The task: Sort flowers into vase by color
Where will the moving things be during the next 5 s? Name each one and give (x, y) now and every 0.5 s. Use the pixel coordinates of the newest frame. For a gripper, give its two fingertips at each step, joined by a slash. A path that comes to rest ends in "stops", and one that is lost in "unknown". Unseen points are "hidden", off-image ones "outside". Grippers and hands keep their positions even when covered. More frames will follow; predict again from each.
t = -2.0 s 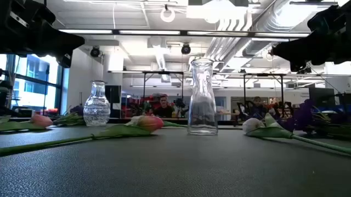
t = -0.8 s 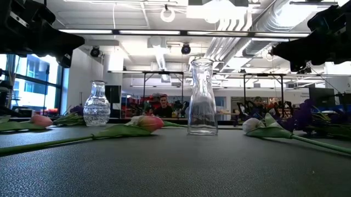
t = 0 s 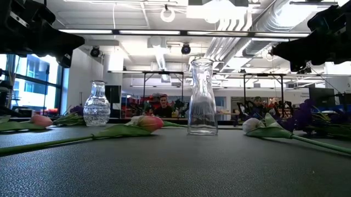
white tulip: (278, 131) (278, 131) (278, 131) (278, 131) (278, 131) (278, 131) (278, 131) (278, 131) (275, 120) hidden (162, 11)
right gripper: (272, 50)/(273, 53) (274, 41)/(278, 42) (278, 26)/(287, 25) (282, 11)/(295, 7) (283, 13)/(299, 11) (277, 34)/(300, 37) (299, 130)/(318, 137) (291, 146)/(305, 141) (319, 127)/(321, 126) (249, 51)/(252, 50) outside

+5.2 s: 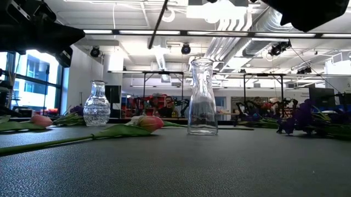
white tulip: (162, 11) (197, 11) (206, 19) (202, 27) (197, 34) (191, 40) (186, 45) stops
left gripper: (84, 36)/(83, 33) (86, 36)/(85, 33) (86, 36)/(85, 33) (86, 36)/(85, 33) (87, 37)/(86, 35) (88, 39)/(87, 36) (89, 36)/(89, 33) (92, 17)/(91, 14) (89, 34)/(89, 31) (69, 66)/(74, 65) (45, 93)/(56, 95)
right gripper: outside outside outside (199, 3)/(199, 7) (208, 3)/(209, 7) (217, 4)/(218, 7) (222, 3)/(225, 9) (214, 19)/(218, 26) (212, 22)/(215, 28) stops

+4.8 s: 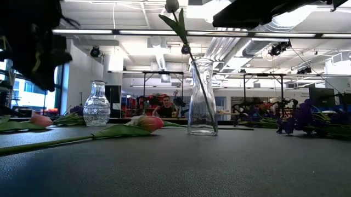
purple flower bunch: (71, 117) (71, 117) (71, 117) (71, 117) (72, 117) (73, 117) (71, 116) (76, 103) (88, 69) (101, 35) (109, 22)
left gripper: (45, 90)/(54, 91) (46, 98)/(59, 101) (50, 107)/(62, 110) (47, 115)/(59, 119) (46, 124)/(57, 126) (53, 125)/(56, 126) (51, 125)/(54, 126) (58, 112)/(60, 113) (77, 81)/(77, 80) (96, 49)/(95, 47) (106, 39)/(105, 36)
right gripper: (212, 20)/(214, 25) (212, 20)/(214, 25) (212, 20)/(214, 25) (212, 19)/(214, 25) (213, 16)/(213, 24) (213, 17)/(213, 25) (214, 17)/(213, 25) (214, 16)/(213, 24) (213, 12)/(212, 21) (212, 9)/(212, 19) (210, 5)/(210, 12)

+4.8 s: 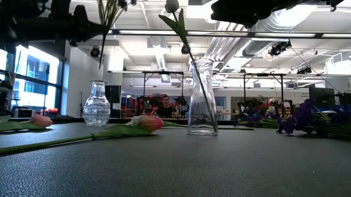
purple flower bunch: (109, 15) (109, 31) (110, 40) (111, 45) (112, 50) (112, 55) (112, 59) (114, 56) (115, 54) (111, 59) (109, 58)
left gripper: (107, 30)/(106, 27) (105, 51)/(104, 49) (105, 57)/(104, 55) (107, 61)/(106, 59) (109, 65)/(107, 62) (111, 66)/(109, 64) (113, 67)/(111, 64) (113, 62)/(112, 60) (112, 57)/(111, 55) (109, 66)/(108, 63) (108, 60)/(98, 58)
right gripper: (211, 7)/(211, 17) (208, 2)/(208, 5) stops

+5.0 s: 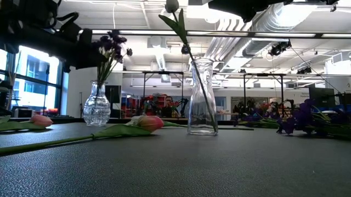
white tulip: (175, 124) (175, 124) (175, 124) (175, 124) (175, 124) (175, 124) (179, 124) (196, 122) (210, 124) (225, 126) (233, 127)
left gripper: (108, 60)/(98, 58) (100, 41)/(94, 39) (107, 28)/(106, 25) (105, 22)/(107, 16) (85, 36)/(86, 30) (74, 56)/(77, 54) (85, 61)/(88, 58) (90, 57)/(92, 54) (86, 55)/(89, 52) (82, 52)/(85, 50) (80, 51)/(83, 48)
right gripper: (208, 3)/(208, 7) (208, 3)/(208, 7) (234, 34)/(236, 36) (245, 71)/(248, 72) (227, 102)/(231, 103) (208, 112)/(213, 114) (201, 125)/(207, 127) (212, 123)/(216, 124) (216, 122)/(223, 122) (220, 120)/(229, 120) (219, 117)/(229, 117)

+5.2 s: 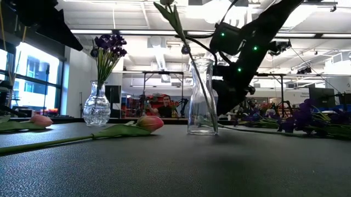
white tulip: (233, 127) (233, 127) (223, 91) (216, 61) (208, 32) (201, 15) (196, 28) (191, 42) stops
left gripper: (80, 51)/(83, 48) (80, 51)/(83, 48) (80, 51)/(83, 48) (83, 52)/(85, 49) (86, 53)/(88, 50) stops
right gripper: (214, 115)/(223, 114) (217, 126)/(221, 127) (218, 93)/(221, 93) outside outside outside outside (182, 4)/(186, 8) (219, 17)/(222, 17) (263, 31)/(263, 28) (304, 45)/(302, 38)

